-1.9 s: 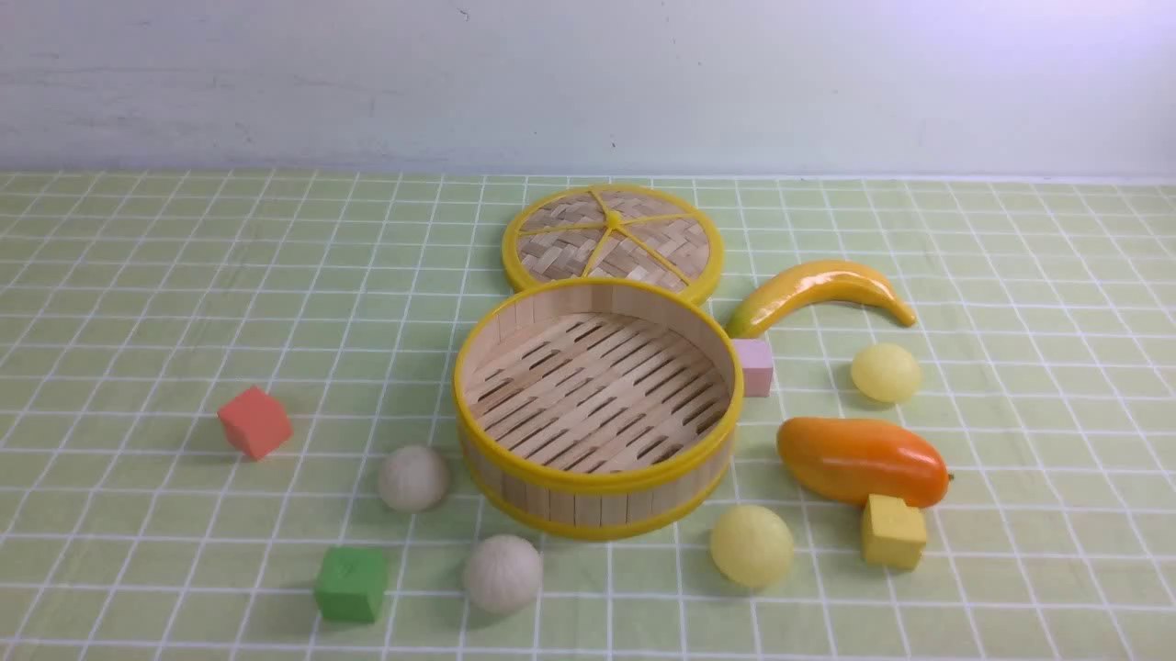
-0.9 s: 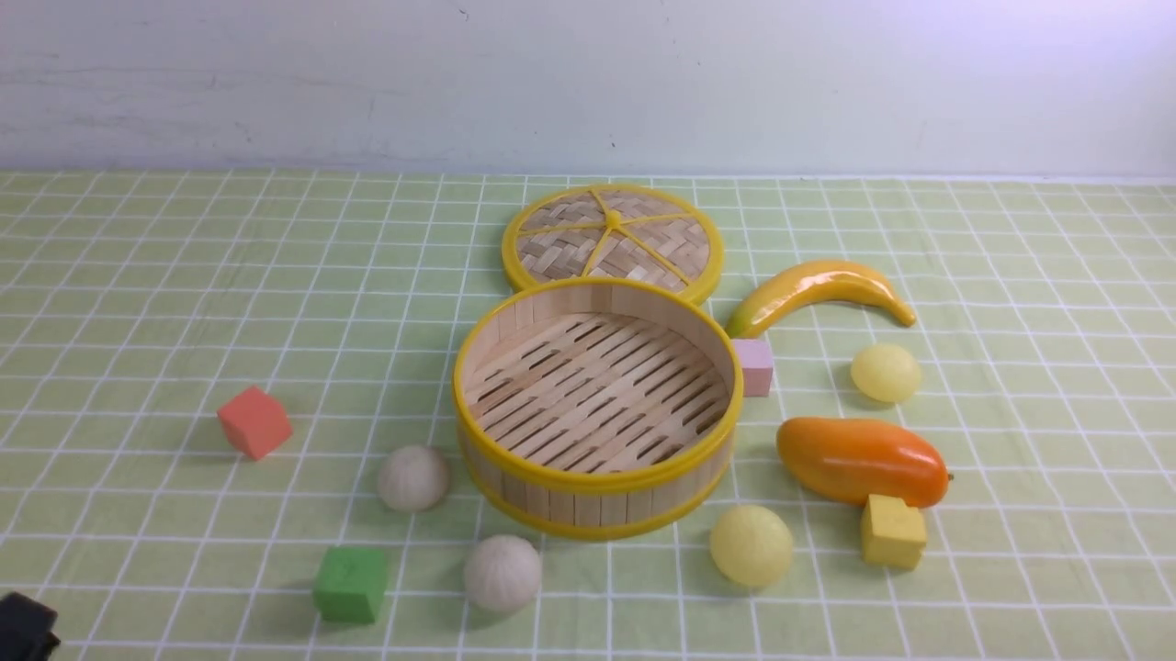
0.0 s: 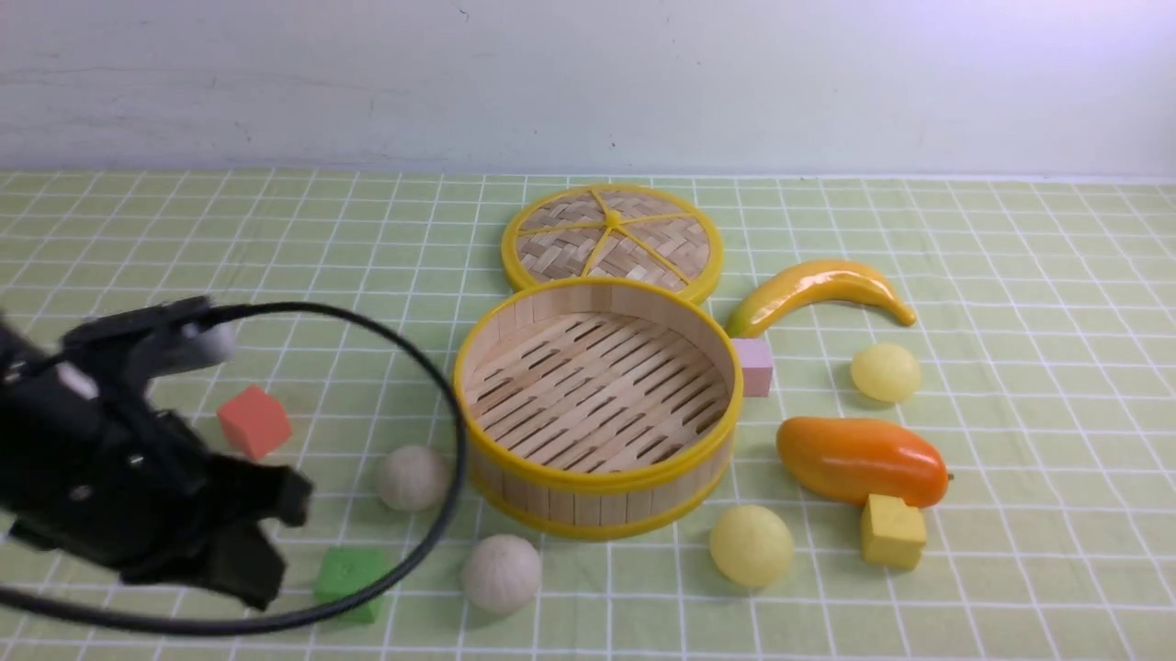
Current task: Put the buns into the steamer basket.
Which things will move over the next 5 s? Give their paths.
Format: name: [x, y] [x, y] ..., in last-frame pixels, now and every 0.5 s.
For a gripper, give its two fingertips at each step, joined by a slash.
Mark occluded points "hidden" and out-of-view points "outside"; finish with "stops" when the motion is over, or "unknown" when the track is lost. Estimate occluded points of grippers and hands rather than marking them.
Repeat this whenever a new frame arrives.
white bun: [413, 477] [413, 477] [415, 464] [417, 450] [419, 437] [456, 415] [494, 393] [516, 380] hidden [516, 380] hidden
robot's left gripper: [261, 582]/[261, 582] [408, 464]/[409, 465] [387, 440]/[428, 447] [401, 461]/[434, 467] [417, 428]/[418, 428] [524, 351]/[526, 352] [472, 321]/[542, 339] [447, 566]/[447, 567] [502, 541]/[538, 558] [502, 526]/[541, 542] [493, 541]/[528, 558]

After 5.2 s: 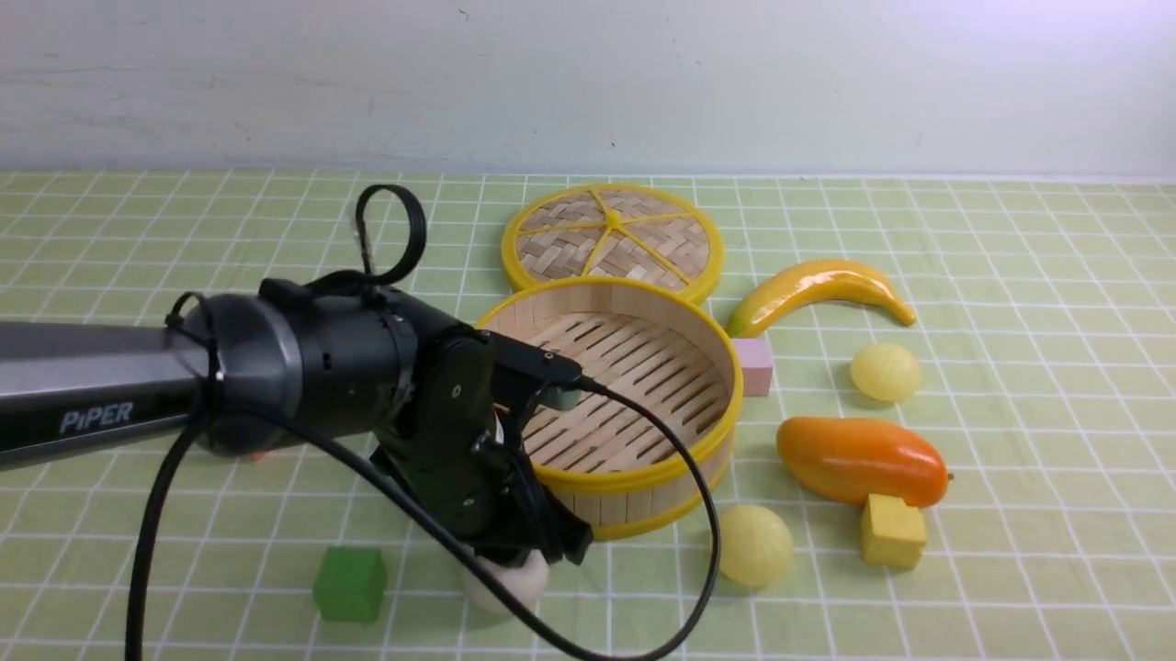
white bun: [507, 575] [518, 499] [539, 478] [560, 457] [581, 435] stops
robot's left gripper: [497, 542]/[528, 557] [519, 484]/[520, 484] [593, 406]/[599, 407] [547, 329]/[612, 348] [372, 428]/[372, 428] outside outside stops
robot's right gripper: outside outside outside outside outside outside outside [1078, 628]/[1086, 627] [817, 528]/[832, 523] [727, 537]/[771, 522] [729, 544]/[753, 535]

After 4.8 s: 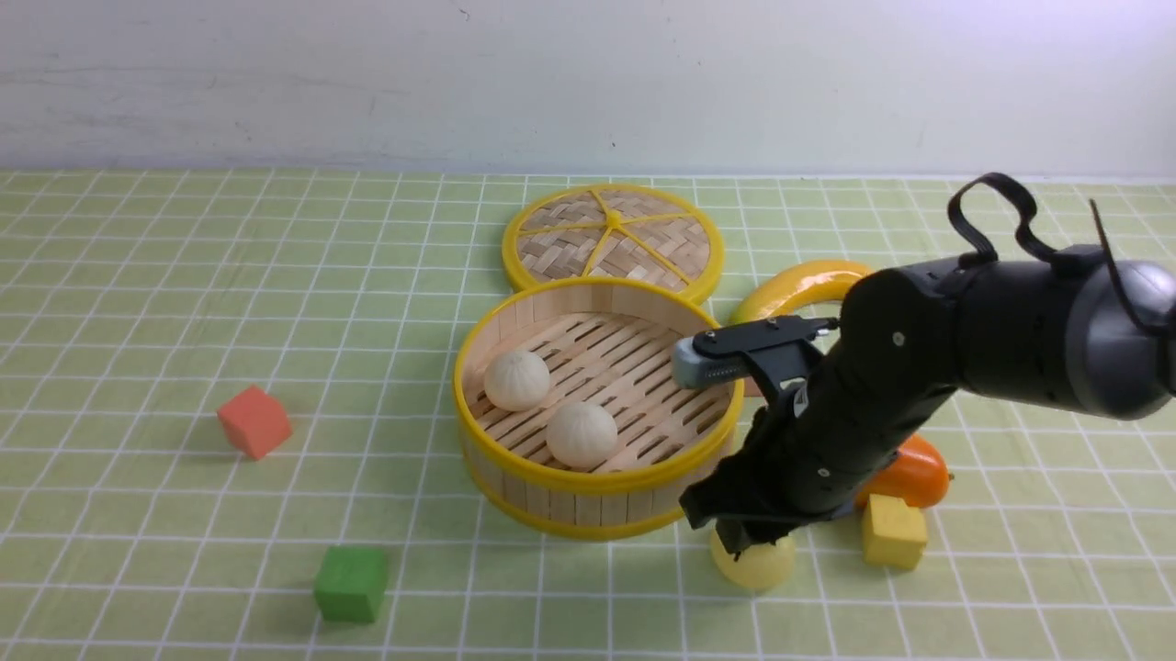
yellow bun: [752, 545] [758, 509] [713, 454] [659, 412] [650, 408] stops
yellow bun: hidden hidden hidden [886, 373] [886, 373] [886, 373] [886, 373] [886, 373] [886, 373] [790, 289] [637, 328]
robot's right gripper: [722, 539]/[758, 526] [753, 526]/[756, 525] [690, 351]/[693, 350] [647, 396]/[687, 382] [849, 326]/[914, 318] [854, 344]/[909, 340] [872, 341]/[916, 341] [872, 353]/[906, 353] [885, 353]/[893, 352] [825, 266]/[827, 265] [616, 303]/[620, 303]

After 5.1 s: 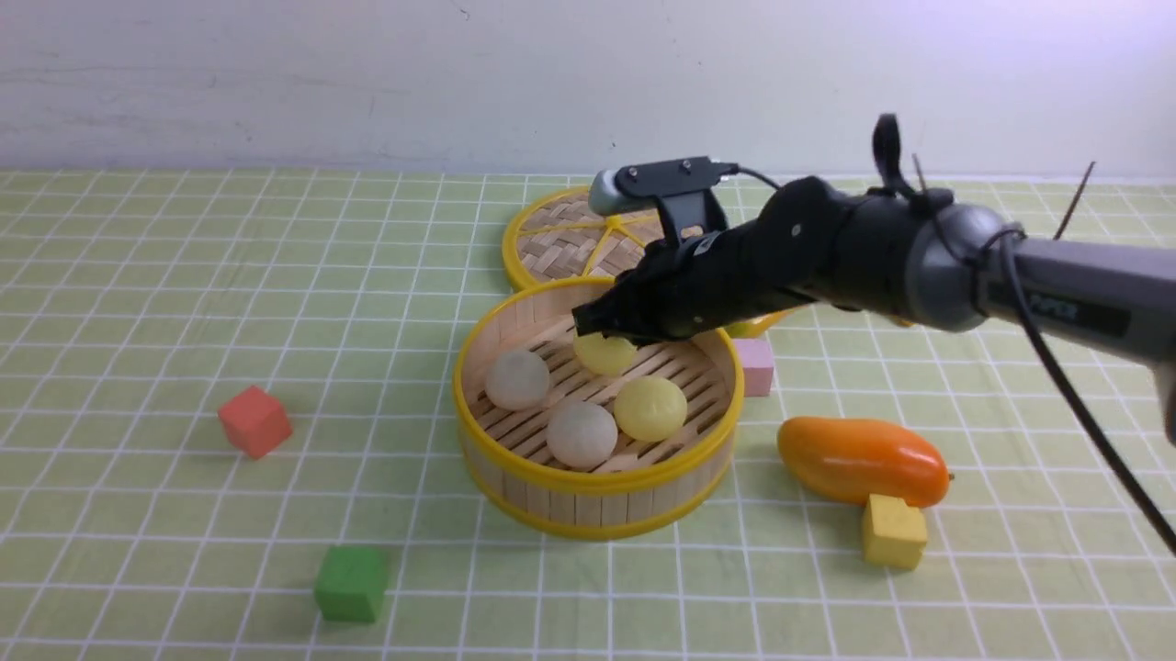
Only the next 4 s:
robot's left gripper: outside outside outside outside outside outside outside [127, 632]/[152, 642] outside
robot's right gripper: [608, 318]/[612, 316] [594, 271]/[650, 255] [895, 399]/[906, 396] [1060, 415]/[1060, 415] outside outside stops

